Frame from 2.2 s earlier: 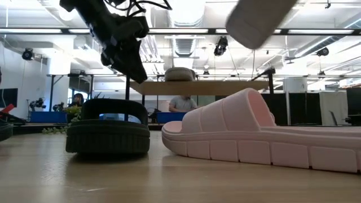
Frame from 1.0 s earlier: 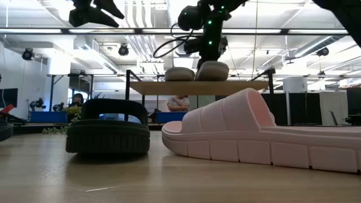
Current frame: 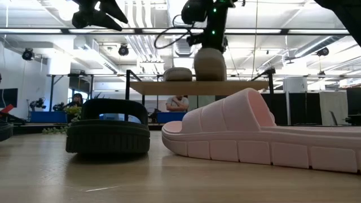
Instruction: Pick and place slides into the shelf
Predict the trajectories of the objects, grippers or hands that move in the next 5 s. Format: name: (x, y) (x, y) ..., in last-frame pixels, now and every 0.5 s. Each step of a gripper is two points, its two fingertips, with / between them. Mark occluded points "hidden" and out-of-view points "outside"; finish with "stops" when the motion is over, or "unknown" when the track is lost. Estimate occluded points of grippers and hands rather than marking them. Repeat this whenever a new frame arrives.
beige slide sandal: (210, 66) (209, 74) (209, 74) (209, 74) (209, 74) (208, 74) (208, 74) (209, 74) stops
robot's left gripper: (122, 28)/(127, 21) (122, 28)/(127, 22) (126, 29)/(131, 22) (147, 52)/(150, 49) (153, 72)/(155, 71) (155, 74)/(157, 73) (158, 77)/(159, 76) (161, 77)/(162, 75) (162, 76)/(164, 75) (160, 78)/(162, 76) (163, 59)/(164, 57)
robot's right gripper: (210, 75)/(212, 72) (214, 75)/(215, 72) (226, 56)/(230, 56) (242, 65)/(243, 66) (236, 78)/(236, 78) (228, 86)/(228, 86) (221, 79)/(221, 79) (231, 73)/(231, 73) (228, 75)/(228, 75) (224, 77)/(224, 77) (234, 66)/(234, 66)

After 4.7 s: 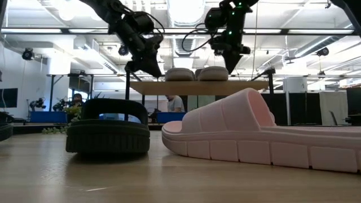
robot's left gripper: (157, 74)/(159, 73) (173, 59)/(174, 57) (177, 70)/(178, 68) (178, 75)/(179, 74) (177, 75)/(178, 74) (178, 59)/(178, 57) (151, 38)/(151, 35) (120, 43)/(120, 40) (117, 42)/(117, 39) (119, 47)/(120, 44) (115, 53)/(116, 50)
robot's right gripper: (229, 74)/(229, 74) (231, 64)/(231, 64) (230, 63)/(230, 63) (217, 67)/(217, 67) (214, 71)/(214, 71) (216, 57)/(216, 57) (269, 65)/(269, 65) (263, 120)/(263, 120) (264, 139)/(264, 139) (268, 130)/(268, 130) (280, 89)/(280, 90)

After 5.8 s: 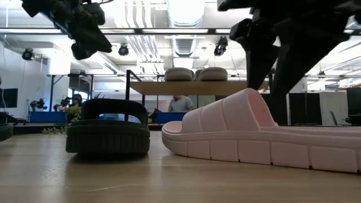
pink slide sandal: (262, 134) (262, 135) (260, 136) (271, 135) (268, 135) (256, 126) (215, 104) (212, 116) (222, 123) (224, 124) (227, 126)
robot's left gripper: (111, 49)/(111, 46) (107, 47)/(107, 44) (103, 49)/(103, 47) (103, 55)/(103, 52) (105, 52)/(105, 49) stops
robot's right gripper: (277, 98)/(254, 92) (242, 101)/(220, 92) (227, 94)/(213, 88) (263, 105)/(235, 93) (264, 113)/(236, 96) (233, 115)/(224, 106) (202, 105)/(202, 105) (214, 111)/(214, 110) (219, 116)/(219, 114) (223, 102)/(225, 96) (235, 100)/(238, 102)

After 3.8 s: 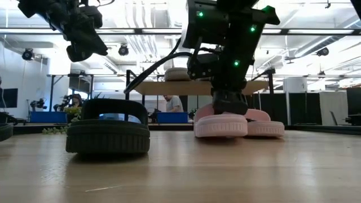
robot's left gripper: (107, 52)/(107, 49) (107, 52)/(107, 49) (107, 52)/(107, 49) (107, 52)/(106, 49) (106, 53)/(106, 50) (106, 53)/(106, 50) (99, 67)/(99, 65) (100, 77)/(101, 74) (128, 81)/(128, 79) (166, 109)/(166, 109) (193, 121)/(194, 121)
robot's right gripper: (217, 114)/(217, 114) (221, 111)/(222, 104) (240, 96)/(247, 99) (246, 119)/(246, 119) (228, 137)/(229, 137) (228, 134)/(228, 134) (206, 96)/(206, 96) (217, 28)/(217, 28) (222, 22)/(223, 22) (225, 26)/(226, 26) (228, 27)/(228, 27)

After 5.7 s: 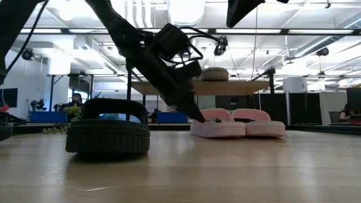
black slide sandal: (109, 128) (109, 128) (109, 128) (109, 128) (109, 128) (109, 128) (109, 128) (109, 128) (109, 128) (109, 128) (123, 129)
wooden shelf with black frame: (201, 97) (193, 96) stops
robot's left gripper: (200, 116)/(201, 116) (185, 116)/(185, 116) (187, 116)/(188, 116) (184, 124)/(184, 124) (184, 109)/(184, 108) (138, 88)/(138, 87) (103, 71)/(104, 67) (66, 70)/(65, 65) (49, 107)/(48, 104) (68, 143)/(68, 141) (110, 142)/(111, 140)
robot's right gripper: (229, 27)/(229, 27) (230, 28)/(230, 28) (230, 28)/(231, 28) (231, 28)/(231, 28) (232, 30)/(233, 30) (228, 35)/(229, 35) (213, 49)/(213, 49) (188, 50)/(188, 51) (158, 66)/(158, 67) (147, 80)/(147, 81) (147, 71)/(147, 71)

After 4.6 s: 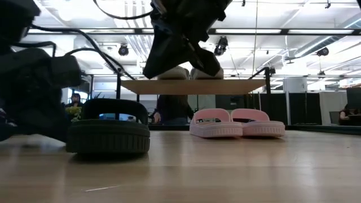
black slide sandal: (109, 128) (127, 130) (130, 130) (132, 130) (155, 129) (155, 129) (164, 128) (172, 127) stops
robot's left gripper: (76, 143)/(76, 141) (119, 139)/(120, 138) (119, 138)/(120, 136) (112, 139)/(112, 137) (128, 140)/(129, 137) (126, 139)/(126, 136) (129, 138)/(130, 135) (144, 130)/(145, 128) (134, 139)/(135, 137) (100, 107)/(99, 104) outside
robot's right gripper: (147, 77)/(147, 77) (147, 70)/(147, 70) (150, 68)/(151, 68) (205, 91)/(205, 91) (205, 93)/(205, 93) (205, 122)/(205, 122) (200, 119)/(200, 119) (221, 117)/(221, 117) (226, 115)/(226, 115) (230, 113)/(230, 113) (226, 111)/(226, 111)

